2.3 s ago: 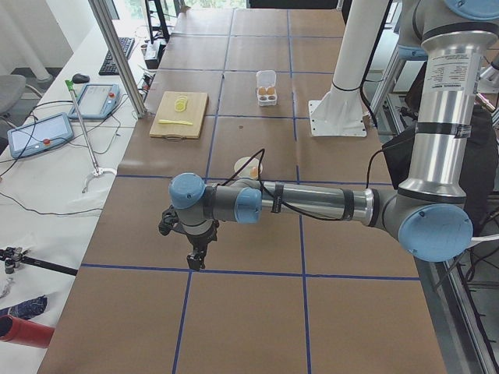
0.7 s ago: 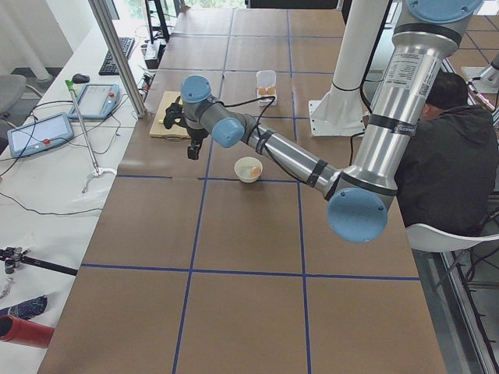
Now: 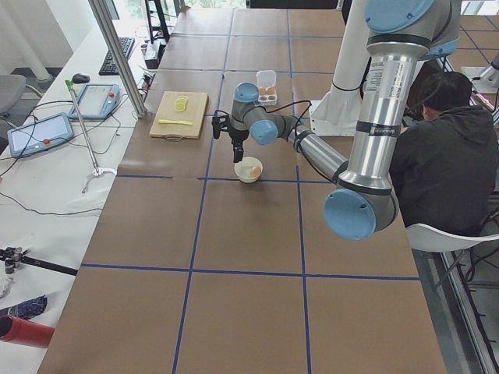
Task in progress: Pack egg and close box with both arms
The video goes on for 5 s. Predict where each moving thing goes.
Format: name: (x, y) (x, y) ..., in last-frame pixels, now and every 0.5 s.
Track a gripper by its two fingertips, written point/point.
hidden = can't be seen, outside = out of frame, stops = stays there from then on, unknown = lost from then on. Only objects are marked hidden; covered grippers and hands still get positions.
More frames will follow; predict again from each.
robot's left gripper: (235, 162)/(233, 145) (243, 169)/(241, 154) (246, 171)/(244, 158) (249, 174)/(248, 161) (254, 174)/(252, 162) (257, 176)/(254, 163) (258, 176)/(255, 164) stops

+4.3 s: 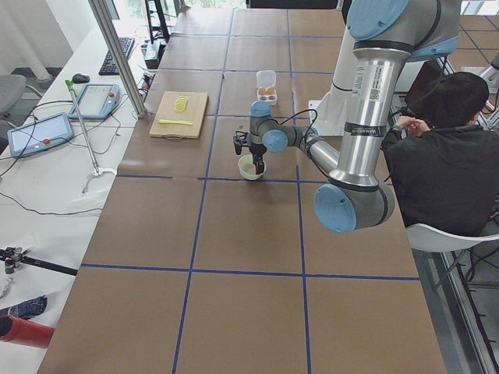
brown egg: (259, 169) (259, 168) (259, 167) (256, 164) (253, 160) (248, 137) (243, 112) hidden hidden hidden hidden
robot's left gripper: (258, 176)/(256, 165) (258, 177)/(256, 166) (259, 174)/(256, 165) (258, 170)/(255, 161) (255, 168)/(252, 159) (245, 150)/(241, 140) (242, 119)/(238, 107) (256, 100)/(252, 88) (262, 95)/(258, 84) stops

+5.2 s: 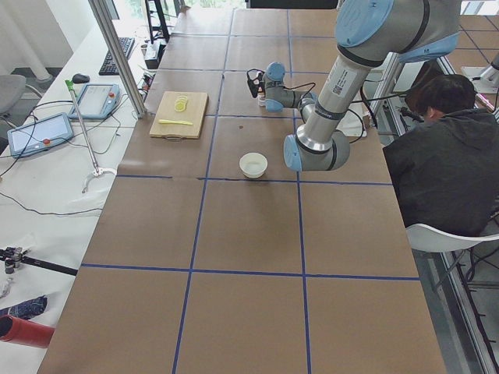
robot's left gripper: (266, 97)/(261, 86) (266, 96)/(260, 80) (255, 92)/(249, 76) (243, 100)/(239, 83) (227, 102)/(223, 84) (207, 107)/(206, 89) (197, 109)/(198, 91) (197, 114)/(198, 96) (198, 128)/(201, 110) (193, 154)/(199, 137) (181, 189)/(194, 171)
robot's right gripper: (245, 1)/outside (245, 1)/outside outside (243, 5)/(243, 1) (248, 32)/(249, 28) (260, 60)/(260, 57) (263, 74)/(263, 74) (263, 85)/(263, 85) (260, 87)/(260, 86) (244, 68)/(246, 63) (236, 45)/(234, 37)

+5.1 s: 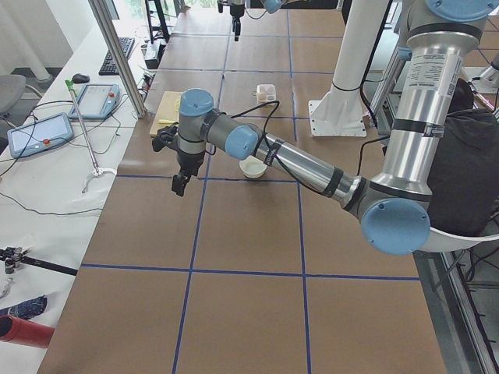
robot's left gripper: (181, 195)/(194, 177) (183, 231)/(200, 210) (192, 265)/(207, 241) (198, 277)/(212, 252) (205, 270)/(213, 244) (207, 269)/(211, 242) stops
robot's right gripper: (236, 41)/(234, 32) (242, 14)/(239, 7) (249, 8)/(247, 1) (249, 6)/outside (251, 7)/(250, 1) (251, 6)/outside (252, 6)/outside (252, 3)/outside (250, 1)/outside stops

